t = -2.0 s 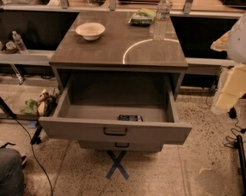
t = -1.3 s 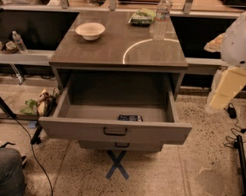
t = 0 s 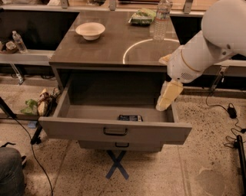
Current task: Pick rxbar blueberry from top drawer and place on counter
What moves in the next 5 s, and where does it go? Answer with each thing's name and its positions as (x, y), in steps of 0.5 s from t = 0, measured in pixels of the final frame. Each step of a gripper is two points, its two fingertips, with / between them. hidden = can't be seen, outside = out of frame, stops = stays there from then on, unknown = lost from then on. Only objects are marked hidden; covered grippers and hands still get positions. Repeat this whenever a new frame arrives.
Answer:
robot gripper with yellow fingers: (159, 109)/(160, 60) (156, 111)/(155, 67) (152, 113)/(151, 73) (149, 114)/(147, 77) (148, 113)/(145, 77) (147, 113)/(144, 78) (144, 114)/(142, 80) (138, 117)/(137, 82) (134, 119)/(134, 85) (131, 124)/(130, 90) (130, 126)/(129, 95)

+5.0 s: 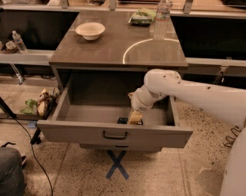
blue rxbar snack bar: (130, 122) (130, 121) (131, 119) (131, 117) (131, 116) stops
robot gripper with yellow fingers: (130, 126)/(129, 95) (127, 125)/(126, 103) (126, 123)/(125, 108) (126, 119)/(125, 112) (127, 119)/(127, 109) (128, 122)/(129, 103) (130, 125)/(132, 96) (129, 124)/(135, 97) (129, 123)/(137, 97) (129, 121)/(139, 95) (128, 120)/(139, 95)

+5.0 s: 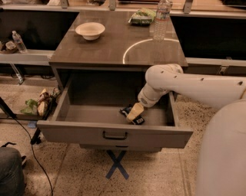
blue rxbar snack bar: (132, 115) (132, 115) (132, 115) (132, 115) (132, 115) (133, 115) (133, 117) (132, 111) (129, 104) (128, 98) (130, 91)
robot gripper with yellow fingers: (128, 120)/(139, 95) (127, 122)/(138, 97) (124, 123)/(135, 101) (125, 123)/(135, 102) (127, 123)/(135, 106) (131, 122)/(135, 111) (132, 123)/(135, 115) (133, 117)/(135, 109) (131, 110)/(133, 101) (132, 104)/(133, 93) (134, 99)/(135, 86)

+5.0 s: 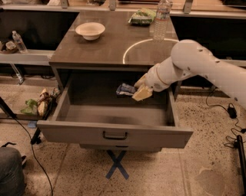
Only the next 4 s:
blue rxbar snack bar: (130, 91) (133, 79) (137, 68) (135, 60) (131, 52) (130, 50) (130, 48) (136, 56) (136, 56)
robot gripper with yellow fingers: (134, 99)/(135, 86) (138, 86)/(138, 74) (142, 74)/(141, 62) (139, 66)/(138, 54) (136, 58)/(133, 47) (134, 56)/(133, 45) (135, 54)/(134, 42) (142, 57)/(143, 33) (153, 59)/(156, 21)

